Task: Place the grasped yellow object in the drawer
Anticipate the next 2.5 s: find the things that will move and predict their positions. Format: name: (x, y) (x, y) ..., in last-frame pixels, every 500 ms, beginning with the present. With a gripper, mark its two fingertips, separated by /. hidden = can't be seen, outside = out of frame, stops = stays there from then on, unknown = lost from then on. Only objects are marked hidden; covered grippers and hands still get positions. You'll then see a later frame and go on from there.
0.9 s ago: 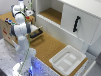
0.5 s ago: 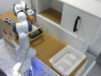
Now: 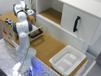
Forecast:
gripper: (26, 16)/(22, 18) (24, 16)/(23, 17) (24, 16)/(23, 17) (26, 20)/(24, 20) (28, 25)/(26, 25) (30, 27)/(28, 28)

